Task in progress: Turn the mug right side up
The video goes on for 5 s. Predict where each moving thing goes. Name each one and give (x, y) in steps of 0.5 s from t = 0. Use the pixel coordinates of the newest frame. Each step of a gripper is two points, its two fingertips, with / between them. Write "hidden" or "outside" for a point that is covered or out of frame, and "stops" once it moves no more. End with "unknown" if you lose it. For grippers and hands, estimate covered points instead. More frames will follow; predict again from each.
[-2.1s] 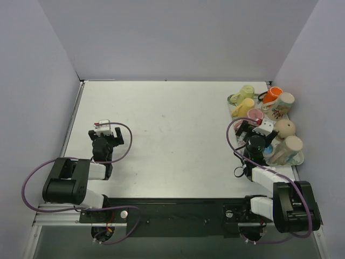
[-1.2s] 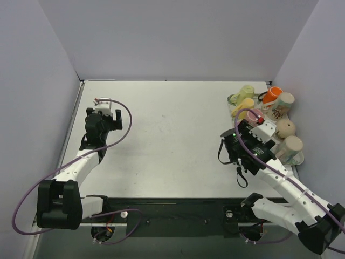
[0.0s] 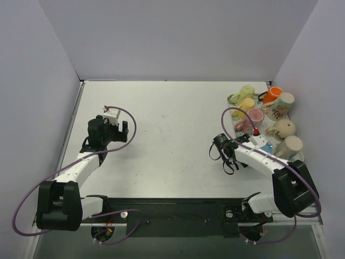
blue mug with orange interior: (261, 149) (259, 147) (258, 147) (248, 149) (226, 138) (206, 132) (196, 130) (188, 129) (162, 133) (133, 136) (120, 133)
left gripper: (99, 116)/(126, 121) (101, 115)/(127, 122) (103, 113)/(128, 121) (127, 118)/(148, 128) (155, 119)/(170, 141) (174, 122)/(184, 144) (180, 124)/(189, 141) (181, 122)/(190, 138) (152, 128)/(160, 135) (122, 132)/(127, 132) (109, 128)/(114, 130)
right gripper: (247, 135)/(260, 160) (247, 135)/(259, 157) (250, 137)/(262, 154) (244, 138)/(252, 154) (225, 127)/(231, 145) (204, 120)/(212, 138) (193, 116)/(202, 136) (187, 113)/(196, 132) (201, 117)/(213, 130) (217, 119)/(231, 128) (229, 112)/(245, 129)

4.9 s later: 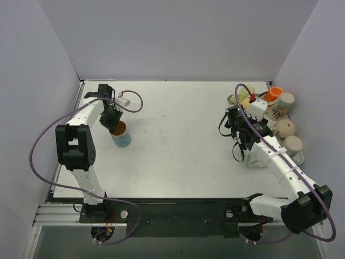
pink patterned mug: hidden (253, 122) (253, 122) (253, 122) (253, 126) (241, 137) (226, 133) (203, 130) (196, 123) (189, 124) (162, 137)
left gripper: (110, 131)/(114, 131) (105, 119)/(115, 123) (106, 102)/(121, 100) (109, 103)/(125, 102) (117, 106)/(133, 106) (147, 117)/(162, 124) (179, 118)/(191, 147) (185, 115)/(198, 145) (183, 120)/(195, 143) (181, 125)/(186, 130) (156, 138)/(160, 140)
right gripper: (227, 113)/(243, 129) (236, 105)/(253, 125) (239, 105)/(249, 128) (241, 108)/(248, 131) (245, 117)/(249, 136) (236, 125)/(245, 142) (224, 121)/(232, 139) (200, 120)/(210, 138) (194, 116)/(204, 135) (194, 113)/(204, 132) (199, 117)/(214, 127)

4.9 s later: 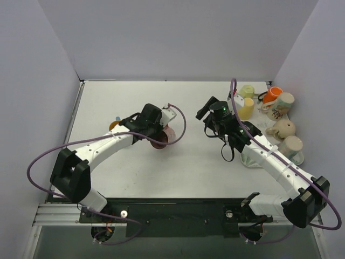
pink patterned mug: (163, 137) (155, 135) (147, 133) (143, 132) stops
yellow mug: (244, 108) hidden hidden (244, 108) hidden hidden hidden hidden (225, 108) (185, 119) (177, 121)
left gripper: (157, 139)/(161, 141) (146, 131)/(152, 134) (136, 123)/(143, 126) (130, 109)/(141, 109) (130, 100)/(144, 98) (131, 100)/(145, 98) (132, 100)/(145, 98) (139, 103)/(153, 107) (168, 115)/(178, 141) (161, 130)/(165, 145) (160, 120)/(166, 133)
right gripper: (197, 118)/(211, 127) (211, 110)/(230, 122) (225, 102)/(249, 117) (232, 91)/(253, 109) (236, 88)/(244, 110) (243, 97)/(244, 121) (247, 102)/(247, 123) (244, 106)/(244, 124) (227, 108)/(221, 119) (196, 111)/(186, 131) (188, 112)/(178, 133)

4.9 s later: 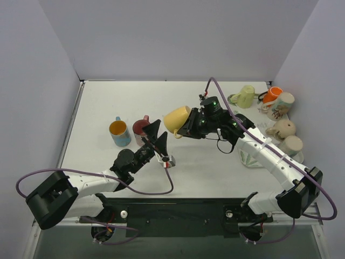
yellow mug: (177, 120) (173, 126) (175, 134) (166, 143) (164, 142) (166, 135) stops
left gripper: (160, 120)/(167, 132) (162, 121)/(166, 135) (164, 128)/(168, 137) (155, 138)/(159, 141) (154, 138)/(157, 138) (157, 131)/(162, 132) (154, 120)/(162, 124) (146, 107)/(159, 106) (143, 106)/(156, 104) stops
right gripper: (189, 111)/(178, 133) (183, 115)/(173, 138) (177, 127)/(193, 134) (197, 127)/(212, 132) (209, 128)/(224, 132) (221, 126)/(236, 130) (237, 92)/(264, 106) (231, 79)/(246, 96) (238, 79)/(247, 97) (246, 90)/(245, 113) (250, 91)/(247, 110)

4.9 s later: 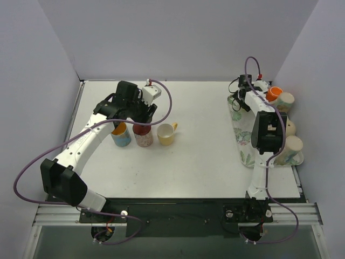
light green mug: hidden (252, 101) (238, 101) (201, 111) (181, 127) (181, 124) (165, 117) (164, 116) (165, 115) (163, 116) (160, 123)
left gripper: (143, 106)/(156, 105) (143, 106)/(156, 105) (149, 116)/(163, 121) (153, 126)/(165, 141) (148, 130)/(160, 143) (157, 138)/(168, 153) (156, 134)/(170, 147) (152, 136)/(164, 146) (147, 136)/(158, 145) (149, 124)/(159, 136) (148, 123)/(154, 134)
right gripper: (250, 91)/(247, 110) (252, 92)/(247, 109) (239, 96)/(232, 109) (206, 104)/(195, 122) (181, 114)/(169, 135) (182, 113)/(169, 127) (152, 116)/(168, 127) (151, 116)/(168, 127) (151, 115)/(168, 126) (150, 115)/(167, 127) (152, 114)/(171, 128)

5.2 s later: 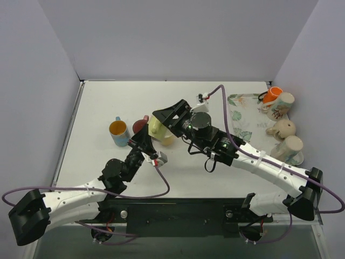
light green mug: (158, 126) (137, 124) (95, 112) (94, 127) (94, 132) stops
left gripper: (147, 124)/(151, 134) (130, 128)/(134, 134) (83, 113)/(87, 113) (84, 125)/(88, 126) (84, 129)/(89, 130) (75, 114)/(86, 119) (104, 95)/(118, 93) (112, 98)/(126, 96) (116, 102)/(130, 101) (120, 106)/(134, 105) (121, 106)/(135, 106)
right gripper: (153, 113)/(174, 128) (194, 120)/(208, 133) (205, 132)/(218, 138) (211, 132)/(224, 138) (215, 133)/(228, 138) (266, 117)/(288, 141) (266, 118)/(285, 141) (272, 123)/(287, 146) (277, 131)/(287, 151) (281, 138)/(287, 156) (282, 137)/(287, 155)

